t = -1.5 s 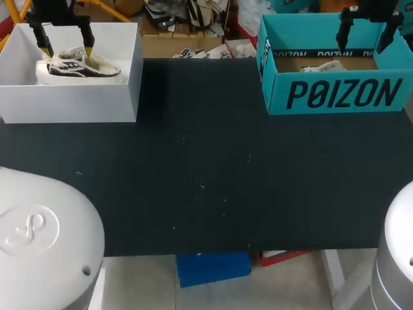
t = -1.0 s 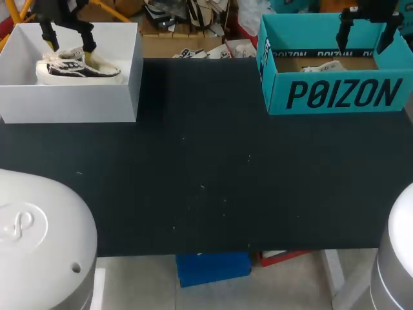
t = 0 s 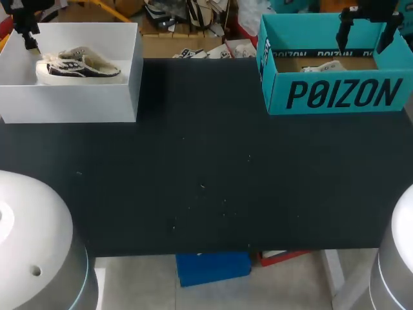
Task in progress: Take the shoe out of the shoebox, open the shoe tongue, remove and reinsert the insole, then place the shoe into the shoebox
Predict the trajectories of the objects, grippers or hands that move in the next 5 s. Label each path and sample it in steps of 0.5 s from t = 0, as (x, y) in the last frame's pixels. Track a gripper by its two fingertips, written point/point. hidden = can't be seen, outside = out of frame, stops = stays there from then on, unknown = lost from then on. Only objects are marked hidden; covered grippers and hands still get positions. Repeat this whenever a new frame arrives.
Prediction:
black and white canvas shoe: (79, 68) (79, 68) (79, 68) (79, 68) (79, 68) (79, 68) (79, 68) (79, 68) (79, 67) (79, 67) (79, 49)
robot's left gripper: (37, 33)/(37, 52) (49, 29)/(34, 45) (46, 26)/(32, 42) (60, 46)/(47, 61) (71, 63)/(62, 76) (73, 62)/(67, 72) (77, 65)/(72, 74) (79, 75)/(75, 82) (80, 80)/(78, 83) (80, 74)/(79, 75) (76, 61)/(76, 62)

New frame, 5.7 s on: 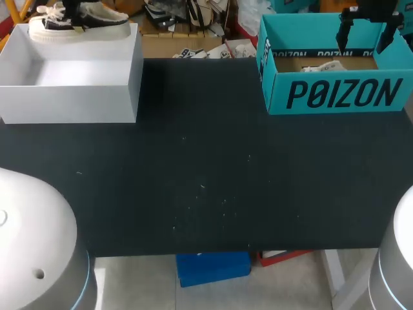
black and white canvas shoe: (79, 23) (105, 39) (132, 68) (172, 121) (184, 137) (196, 152) (198, 156) stops
robot's left gripper: (82, 30)/(82, 30) (117, 33)/(117, 34) (137, 75)/(137, 75) (177, 127)/(177, 128) (197, 151)/(197, 152) (205, 165)/(205, 166) (206, 152)/(205, 168) (200, 122)/(198, 148) (169, 116)/(163, 141) (151, 112)/(144, 138) (133, 116)/(126, 142)

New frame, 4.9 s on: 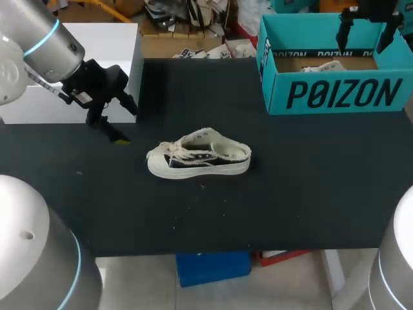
robot's right gripper: (342, 53)/(375, 52) (342, 53)/(375, 52) (313, 36)/(343, 30) (294, 41)/(315, 25) (299, 52)/(307, 30) (284, 77)/(289, 53) (285, 78)/(290, 54) (270, 93)/(275, 69) (262, 133)/(265, 106) (258, 151)/(258, 123) (256, 152)/(255, 125)

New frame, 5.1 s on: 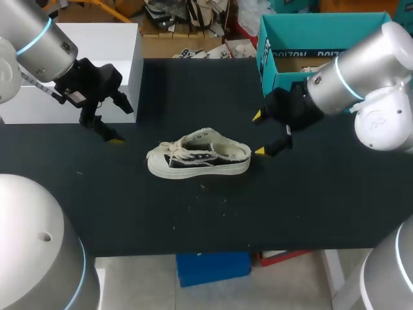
robot's left gripper: (131, 116)/(123, 142) (131, 116)/(123, 142) (131, 116)/(123, 142) (131, 116)/(123, 142) (131, 116)/(123, 142) (131, 116)/(123, 142) (131, 116)/(123, 142) (141, 115)/(143, 139) (147, 117)/(153, 140) (154, 122)/(175, 136) (157, 124)/(185, 128)
robot's right gripper: (256, 153)/(254, 125) (255, 160)/(252, 132) (244, 164)/(241, 137) (236, 173)/(233, 147) (234, 173)/(231, 147) (232, 173)/(230, 147) stops

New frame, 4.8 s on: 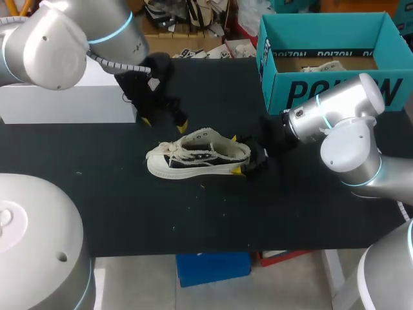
robot's left gripper: (158, 124)/(185, 130) (163, 132)/(195, 131) (182, 128)/(216, 130) (188, 137)/(220, 142) (188, 143)/(218, 150) (187, 145)/(215, 155) (197, 149)/(204, 151) (203, 143)/(204, 144) (200, 133)/(201, 133) (190, 134)/(191, 134) (180, 134)/(181, 134)

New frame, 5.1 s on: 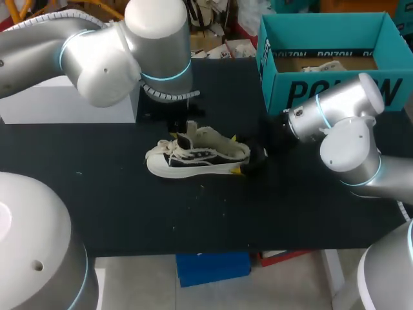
robot's left gripper: (178, 135)/(179, 135) (168, 140)/(168, 140) (162, 146)/(163, 146) (160, 141)/(182, 140) (171, 122)/(190, 126) (196, 124)/(196, 124) (196, 124)/(196, 124) (204, 123)/(204, 123) (204, 138)/(204, 138) (208, 143)/(208, 143) (207, 145)/(207, 145)

